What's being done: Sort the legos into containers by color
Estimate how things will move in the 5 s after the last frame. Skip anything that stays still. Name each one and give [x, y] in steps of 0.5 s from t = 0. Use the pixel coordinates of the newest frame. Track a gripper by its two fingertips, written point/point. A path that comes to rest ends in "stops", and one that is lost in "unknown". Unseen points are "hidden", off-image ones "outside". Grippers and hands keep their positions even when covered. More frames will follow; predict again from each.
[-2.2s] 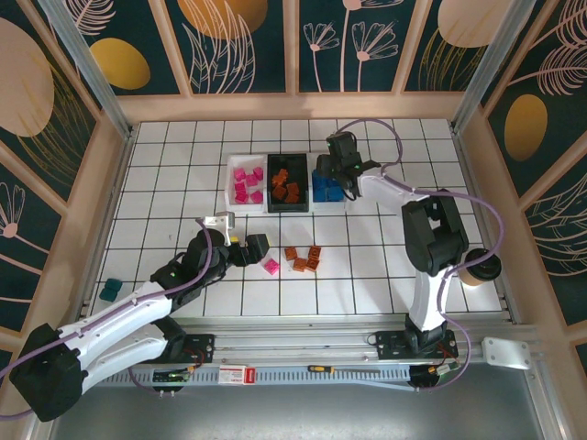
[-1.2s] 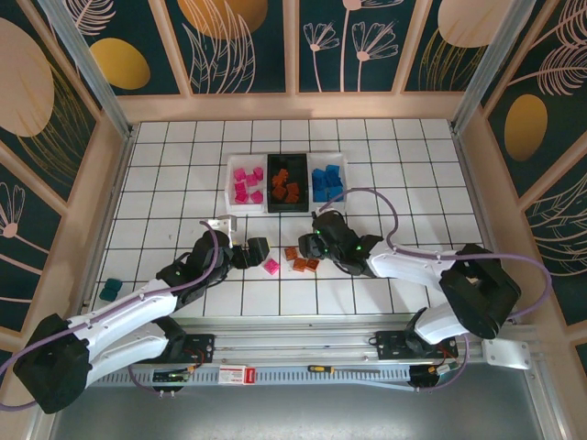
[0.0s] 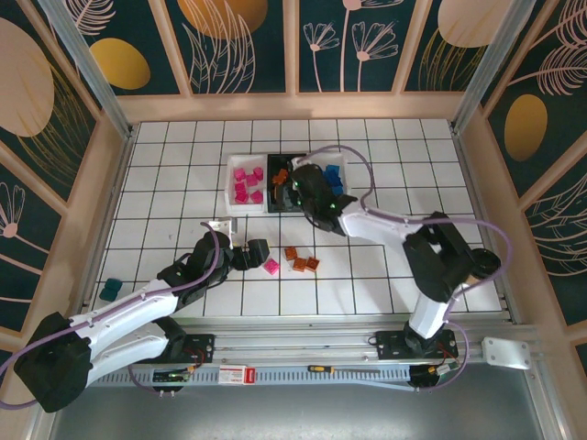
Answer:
orange lego brick: [291, 253] [291, 253] [291, 253] hidden hidden hidden hidden hidden [295, 177] [295, 177] hidden
robot's left gripper: [237, 245]/[264, 243] [237, 249]/[264, 247] [270, 248]/[297, 254] [283, 249]/[301, 254] [292, 247]/[301, 249] [286, 210]/[294, 210] [284, 173]/[292, 173] [274, 169]/[300, 167] [245, 202]/[273, 201] [237, 214]/[265, 212] [230, 221]/[259, 218]
robot's right gripper: [281, 190]/[289, 190] [271, 177]/[287, 175] [297, 188]/[314, 187] [321, 201]/[338, 200] [327, 211]/[344, 211] [331, 234]/[347, 234] [318, 252]/[334, 250] [302, 260]/[318, 254] [286, 260]/[300, 252] [289, 271]/[300, 263] [284, 231]/[292, 227]

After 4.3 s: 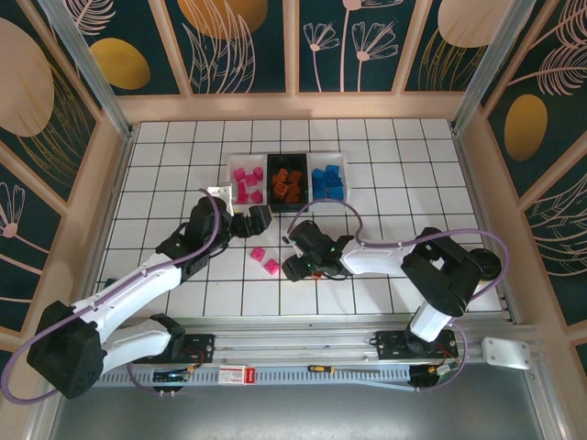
orange lego brick: [316, 272] [316, 272] [316, 272] [316, 272] [316, 272] hidden hidden hidden hidden [286, 181] [286, 181]
robot's left gripper: [238, 211]/[266, 209] [234, 216]/[262, 213] [229, 229]/[257, 226] [247, 244]/[275, 246] [278, 255]/[306, 264] [311, 265]/[329, 275] [311, 263]/[321, 269] [288, 194]/[298, 195] [284, 168]/[293, 168] [273, 155]/[299, 154] [231, 181]/[262, 178]
robot's right gripper: [289, 269]/[303, 260] [289, 265]/[296, 260] [280, 180]/[288, 179] [281, 171]/[296, 170] [296, 172]/[314, 172] [327, 184]/[346, 186] [337, 187]/[355, 190] [340, 202]/[358, 205] [319, 228]/[336, 226] [281, 258]/[296, 249] [263, 268]/[278, 257]

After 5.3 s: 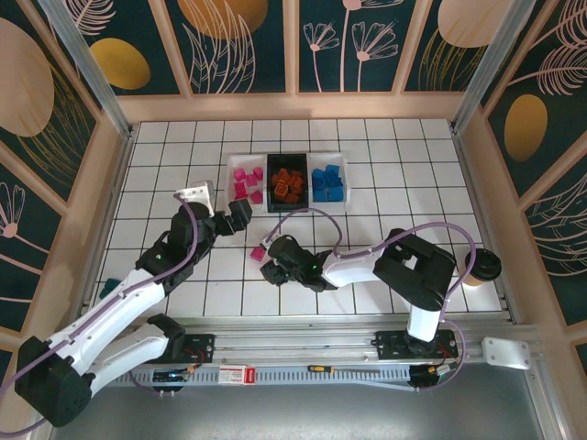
pink lego brick: [258, 254] [258, 254] [258, 254] [258, 254] [258, 254] hidden hidden [250, 191] stops
robot's left gripper: [212, 206]/[243, 201] [203, 234]/[233, 226] [212, 249]/[240, 242] [226, 252]/[252, 249] [247, 248]/[268, 251] [253, 248]/[261, 249] [244, 179]/[252, 177] [234, 175]/[263, 170] [198, 175]/[230, 166] [170, 211]/[202, 198] [150, 196]/[183, 184]
robot's right gripper: [266, 268]/[275, 262] [264, 251]/[269, 247] [241, 181]/[248, 178] [237, 182]/[252, 177] [271, 191]/[287, 187] [287, 194]/[303, 192] [304, 204]/[321, 203] [312, 205]/[332, 205] [337, 200]/[369, 203] [355, 203]/[388, 209] [363, 203]/[395, 206]

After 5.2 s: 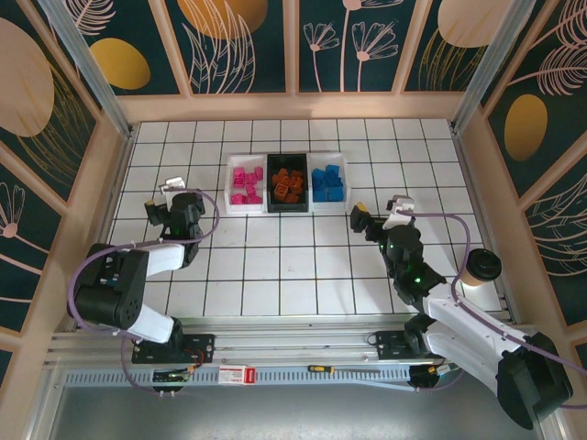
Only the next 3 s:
robot's right gripper: [361, 204]/[394, 207] [364, 205]/[396, 208] [378, 197]/[411, 202] [408, 200]/[439, 210] [401, 198]/[432, 205] stops

